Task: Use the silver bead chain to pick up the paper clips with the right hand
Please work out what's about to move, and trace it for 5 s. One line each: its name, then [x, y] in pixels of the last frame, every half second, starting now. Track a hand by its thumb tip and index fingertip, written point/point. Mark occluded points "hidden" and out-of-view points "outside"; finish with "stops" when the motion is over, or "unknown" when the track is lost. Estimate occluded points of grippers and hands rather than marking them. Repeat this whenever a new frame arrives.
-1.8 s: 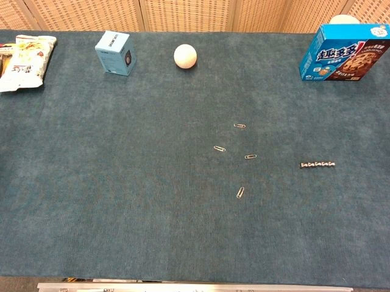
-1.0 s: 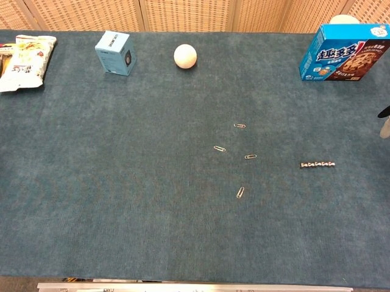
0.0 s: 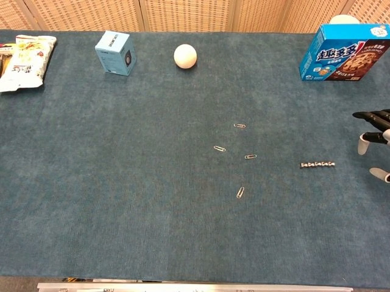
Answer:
right robot hand: [371, 170]/[361, 153] [360, 166]/[354, 152] [351, 157]/[347, 146] [341, 139]/[338, 130] [339, 141]/[333, 129] [349, 169]/[332, 145] [343, 174]/[328, 150] [336, 174]/[326, 157] [334, 172]/[326, 159] [330, 170]/[324, 159] [329, 169]/[325, 161]

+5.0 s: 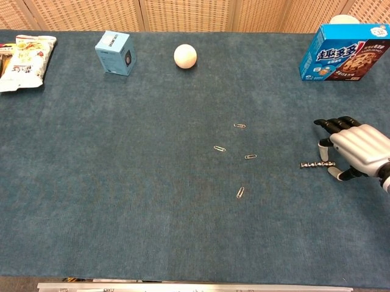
silver bead chain: [317, 164] [317, 164] [317, 164] [310, 155] [297, 146] [280, 148] [272, 152] [266, 159] [261, 176] [260, 186] [260, 177]
metal paper clip: [250, 156] [250, 156] [250, 156] [250, 156] [250, 156] [250, 156] [252, 154] [247, 156] [241, 174] [241, 184] [241, 175]
metal paper clip: [240, 192] [240, 192] [240, 192] [240, 192] [240, 192] [240, 192] [240, 192] [240, 192] [240, 192] [242, 192] [242, 182]
right robot hand: [329, 169]/[325, 161] [329, 169]/[324, 161] [328, 169]/[325, 161] [320, 160]/[319, 152] [307, 151]/[305, 144] [290, 153]/[288, 146] [280, 157]/[278, 150] [274, 163]/[271, 156] [270, 180]/[266, 173] [269, 190]/[265, 183] [269, 181]/[265, 174]

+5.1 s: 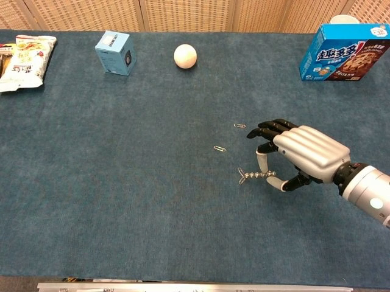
silver bead chain: [260, 175] [254, 156] [254, 141] [259, 132] [260, 124] [259, 125] [257, 122] [258, 121] [269, 125] [289, 128] [305, 135]
metal paper clip: [241, 173] [235, 153] [237, 138] [243, 129] [244, 122] [244, 122] [243, 120] [244, 118] [254, 123] [274, 126] [288, 132]
metal paper clip: [243, 179] [236, 160] [237, 145] [243, 136] [244, 128] [243, 128] [243, 126] [244, 124] [254, 129] [273, 132] [288, 138]
metal paper clip: [239, 125] [239, 125] [239, 125] [239, 125] [239, 125] [241, 126] [241, 125] [242, 123] [252, 129] [271, 132] [285, 137]
right robot hand: [269, 179]/[264, 172] [261, 160]/[258, 153] [261, 145]/[258, 138] [264, 136]/[262, 129] [265, 128]/[263, 122] [264, 128]/[262, 122] [262, 125]/[261, 119] [263, 124]/[262, 118] [274, 129]/[273, 122] [294, 132]/[292, 125] [310, 137]/[305, 127]

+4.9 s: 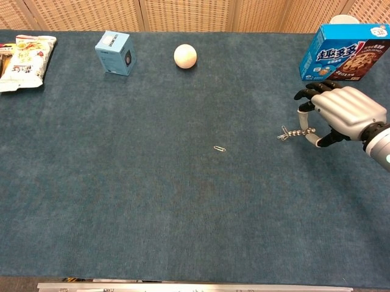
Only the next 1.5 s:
silver bead chain: [302, 132] [316, 145] [321, 152] [321, 154]
metal paper clip: [285, 131] [299, 136] [306, 141] [307, 142]
metal paper clip: [285, 137] [298, 141] [304, 144] [304, 145]
metal paper clip: [282, 136] [296, 139] [300, 142] [299, 142]
right robot hand: [307, 136]/[305, 130] [319, 140]/[308, 119] [344, 135]/[327, 99] [376, 130]/[359, 82]

